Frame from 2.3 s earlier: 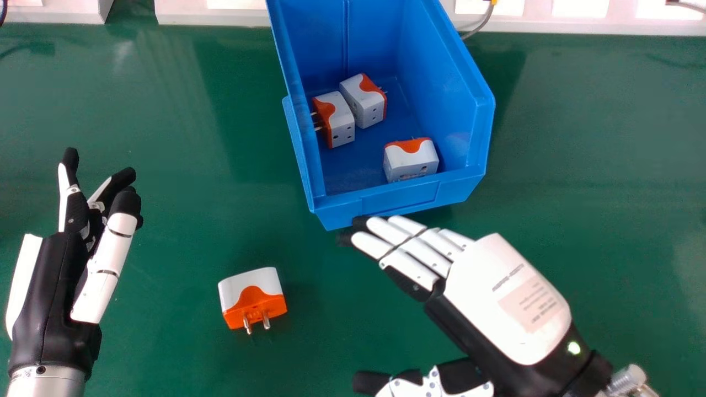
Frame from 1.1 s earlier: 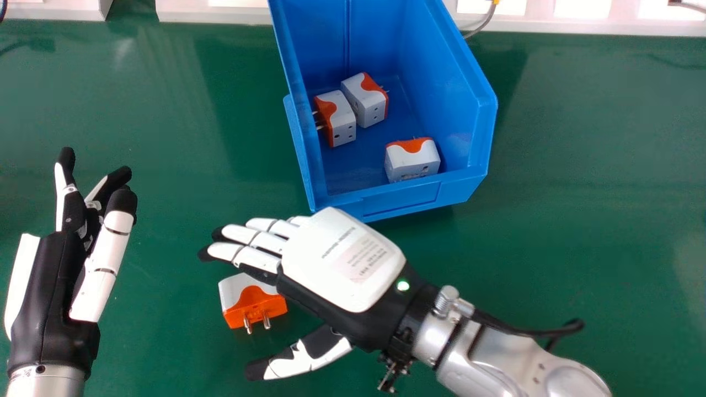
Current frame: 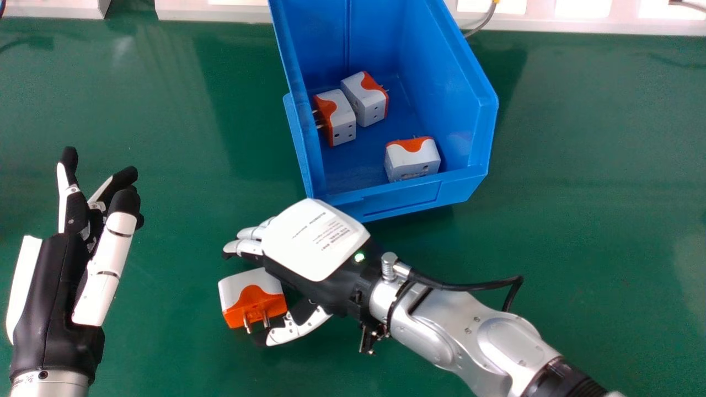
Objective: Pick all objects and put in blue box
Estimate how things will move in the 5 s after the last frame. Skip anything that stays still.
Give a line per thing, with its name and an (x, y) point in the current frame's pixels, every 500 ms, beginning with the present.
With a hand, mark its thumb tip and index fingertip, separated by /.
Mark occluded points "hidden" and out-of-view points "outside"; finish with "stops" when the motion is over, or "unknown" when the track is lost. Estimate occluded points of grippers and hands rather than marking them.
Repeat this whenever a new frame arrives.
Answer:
white and orange plug adapter: (253, 299) (253, 304) (253, 309) (254, 314) (254, 318) (273, 322) (286, 324) (289, 321) (291, 319) (291, 319) (301, 298)
right robot hand: (255, 339)/(226, 255) (264, 337)/(235, 264) (273, 335)/(243, 273) (280, 334)/(250, 280) (278, 330)/(249, 281) (280, 334)/(259, 277) (275, 348)/(260, 283) (259, 369)/(245, 277) (253, 377)/(238, 264) (287, 375)/(265, 289) (297, 345)/(269, 285)

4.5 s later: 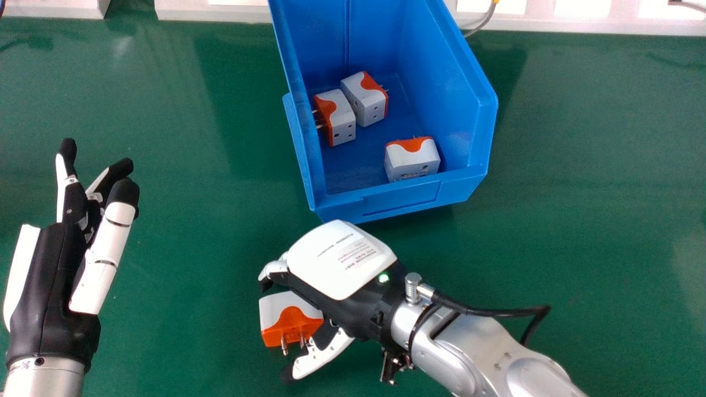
white and orange plug adapter: (291, 319) (301, 298) (335, 280) (370, 263) (394, 229) (380, 126) (379, 97) (390, 109) stops
white and orange plug adapter: (364, 99) (364, 99) (364, 99) (364, 99) (364, 99) (364, 99) (366, 94) (365, 91) (362, 89) (358, 84) (358, 85)
right robot hand: (287, 375)/(265, 289) (297, 345)/(269, 285) (324, 329)/(304, 263) (351, 313)/(339, 242) (370, 279)/(364, 205) (354, 174)/(351, 104) (356, 138)/(354, 79) (368, 148)/(366, 92) (359, 151)/(368, 75) (327, 127)/(356, 17) (336, 115)/(368, 0)

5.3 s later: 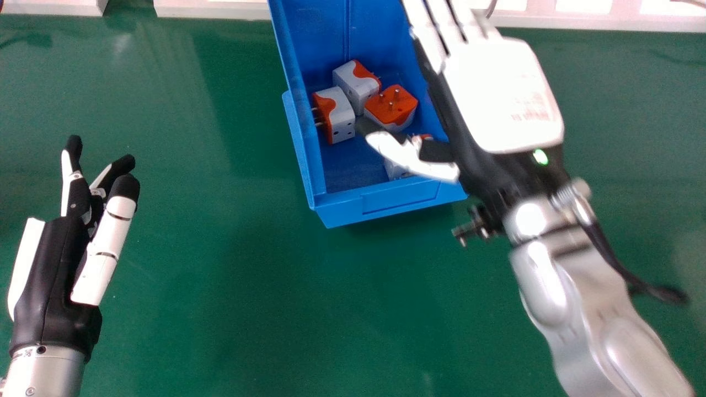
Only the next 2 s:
right robot hand: (362, 126)/(399, 0) (456, 195)/(510, 81) (560, 202)/(616, 133) (567, 190)/(619, 127) (573, 193)/(621, 135)

